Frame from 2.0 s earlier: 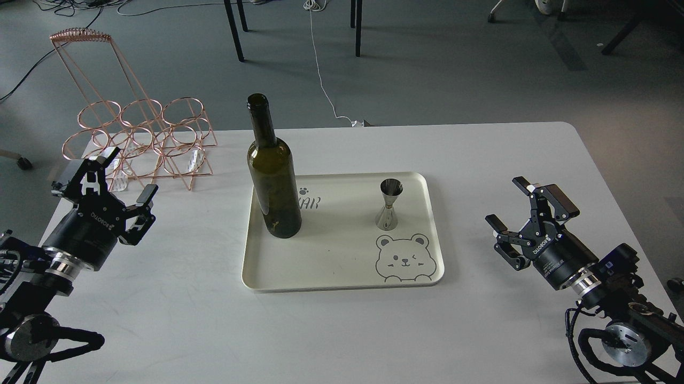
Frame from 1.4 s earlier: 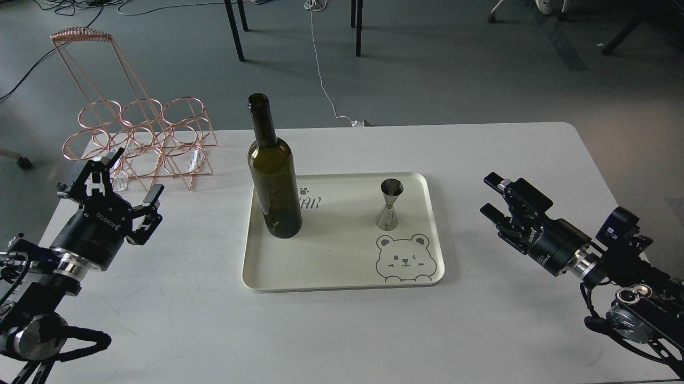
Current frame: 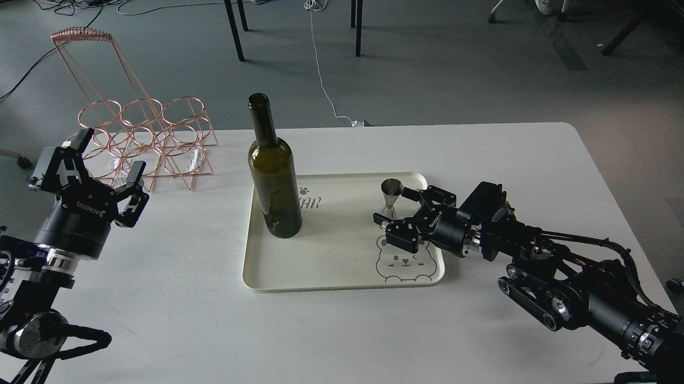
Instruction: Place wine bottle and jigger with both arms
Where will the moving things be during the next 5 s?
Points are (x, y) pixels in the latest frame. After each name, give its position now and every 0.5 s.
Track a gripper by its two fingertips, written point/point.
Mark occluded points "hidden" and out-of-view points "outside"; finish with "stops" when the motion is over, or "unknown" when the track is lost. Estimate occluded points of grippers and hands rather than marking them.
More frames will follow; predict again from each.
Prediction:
steel jigger: (389, 204) (388, 201) (393, 164) (490, 152) (532, 181) (526, 188) (519, 195) (519, 195) (519, 195) (519, 195) hidden
robot's left gripper: (92, 132)/(142, 162) (91, 132)/(142, 162) (89, 127)/(141, 158) (89, 125)/(141, 156) (90, 125)/(142, 156) (90, 125)/(142, 156) (89, 125)/(141, 155) (89, 124)/(141, 155) (92, 113)/(145, 145) (162, 122)/(180, 147) (202, 126)/(174, 111)
robot's right gripper: (375, 217)/(398, 195) (376, 202)/(384, 195) (380, 164)/(387, 159) (491, 142)/(499, 138) (523, 173)/(532, 169) (509, 181)/(520, 178) (503, 191)/(536, 180) (514, 211)/(549, 197) (538, 212)/(566, 207) (523, 108)/(505, 143) (496, 133)/(479, 167)

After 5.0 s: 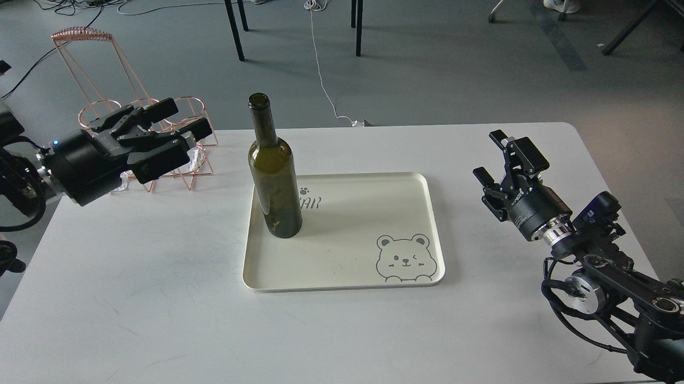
dark green wine bottle: (274, 175) (274, 175) (274, 175) (274, 175) (274, 174) (246, 122) (182, 62) (152, 64) (147, 72) (150, 83) (154, 95)
robot's left gripper: (204, 126)/(176, 111) (249, 144)/(217, 113) (281, 140)/(250, 109) (293, 135)/(269, 112) (289, 119)/(283, 115) (273, 53)/(270, 50) outside outside outside outside (143, 18)/(137, 16)
robot's right gripper: (495, 133)/(479, 167) (494, 133)/(477, 167) (495, 132)/(478, 166) (496, 132)/(479, 167) (497, 135)/(479, 169) (499, 135)/(482, 169) (499, 137)/(481, 171) (497, 145)/(479, 178) stops

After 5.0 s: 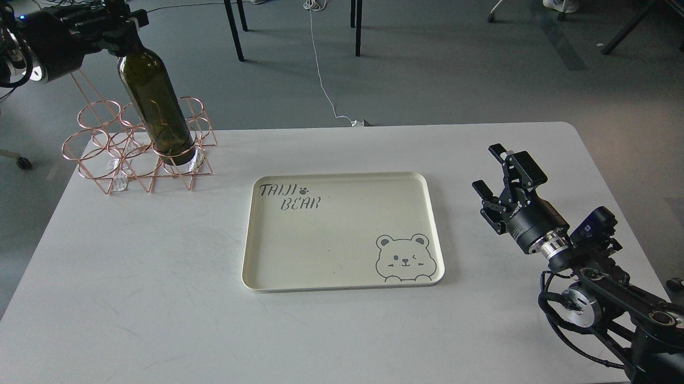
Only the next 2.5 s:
dark green wine bottle: (154, 95) (160, 108) (169, 123) stops
robot's left gripper: (144, 17)/(138, 15) (149, 36)/(135, 33) (158, 43)/(134, 38) outside outside (186, 41)/(219, 82)
robot's right gripper: (495, 147)/(478, 180) (495, 147)/(477, 180) (495, 147)/(477, 180) (495, 147)/(478, 180) (502, 129)/(480, 163) (500, 127)/(476, 161)

